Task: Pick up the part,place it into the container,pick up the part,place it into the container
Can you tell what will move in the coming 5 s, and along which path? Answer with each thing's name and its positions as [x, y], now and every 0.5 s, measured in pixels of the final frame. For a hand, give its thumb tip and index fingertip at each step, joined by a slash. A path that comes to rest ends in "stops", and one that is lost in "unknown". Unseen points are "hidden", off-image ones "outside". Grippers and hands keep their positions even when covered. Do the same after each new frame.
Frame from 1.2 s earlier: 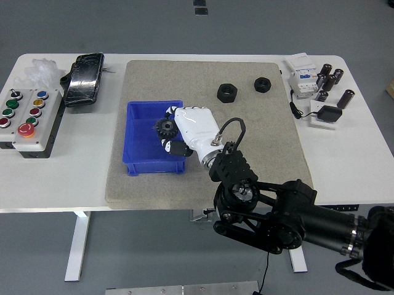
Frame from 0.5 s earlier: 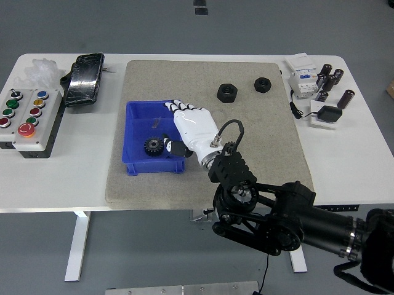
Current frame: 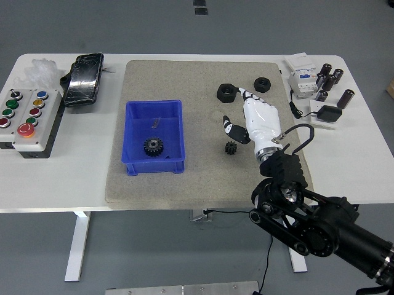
small black gear: [231, 147] [231, 147] [231, 148] [223, 128] [185, 116] [163, 134] [160, 156] stops
white and black robot hand: [225, 117]/[238, 88] [223, 143]/[234, 118] [226, 151]/[230, 136] [219, 132]/[220, 123] [182, 121]/[182, 111] [167, 104]/[172, 80] [189, 73]/[203, 38] [262, 61]/[274, 47] [295, 104]/[304, 94] [312, 100]/[318, 92] [313, 106]/[318, 99]

